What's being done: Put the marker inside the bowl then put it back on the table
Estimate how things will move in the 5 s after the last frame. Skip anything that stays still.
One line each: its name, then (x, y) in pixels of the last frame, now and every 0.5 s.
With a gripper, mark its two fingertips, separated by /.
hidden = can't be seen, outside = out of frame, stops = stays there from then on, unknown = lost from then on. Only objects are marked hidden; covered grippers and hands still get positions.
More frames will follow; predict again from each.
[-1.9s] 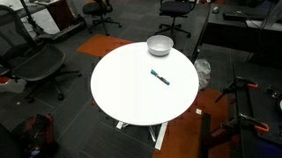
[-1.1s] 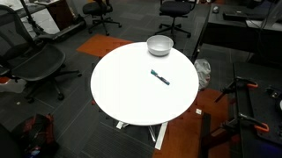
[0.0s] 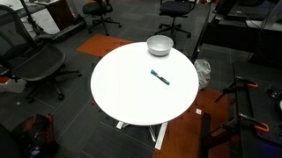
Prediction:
gripper: (216, 10)/(214, 23) (200, 23)/(194, 36) (186, 37)/(177, 48) (175, 47)/(166, 58) (168, 54)/(158, 64) (163, 60)/(152, 68) (162, 64)/(151, 72) (161, 66)/(150, 73) (161, 68)/(150, 75) (158, 72)/(153, 75) (156, 73)/(153, 74)

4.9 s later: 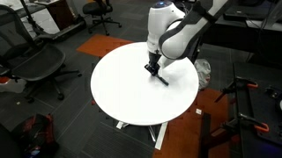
green marker: (159, 78) (156, 67) (153, 48) (155, 31) (157, 32) (159, 33) (159, 43) (158, 48) stops
gripper: (156, 73)/(154, 75) (153, 63)/(150, 64) (150, 42)/(147, 44) (153, 27)/(150, 28) (157, 24)/(154, 24) (158, 29)/(155, 30) (161, 31)/(156, 33) (163, 28)/(152, 32) (163, 19)/(151, 24) (167, 14)/(155, 20) (171, 18)/(159, 24)

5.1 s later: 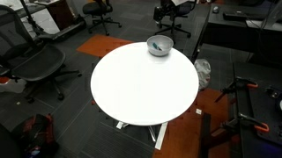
green marker: (158, 48) (158, 48) (158, 48) (158, 48) (158, 48) (158, 48) (158, 48) (159, 47) (158, 46) (155, 39) (155, 42)
gripper: (171, 20)/(159, 26) (170, 29)/(159, 35) (169, 35)/(158, 40) (166, 37)/(156, 42) (165, 40)/(154, 45) (164, 42)/(154, 47) (163, 44)/(155, 48) (160, 46)/(158, 47) (159, 45)/(157, 46) (155, 38)/(153, 39) (152, 34)/(149, 35)

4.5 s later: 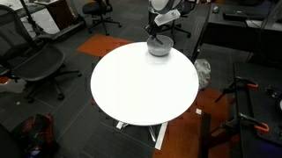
green marker: (155, 39) (154, 42) (154, 46) (157, 55) (157, 61) (158, 66) (160, 72) stops
gripper: (155, 37)/(152, 38) (151, 34)/(149, 35) (150, 42)/(148, 44) (154, 54)/(152, 55) (156, 59)/(154, 60) (156, 64)/(154, 66) (157, 64)/(150, 70) (156, 53)/(145, 62) (158, 44)/(148, 54) (163, 38)/(153, 49) (164, 36)/(154, 47)

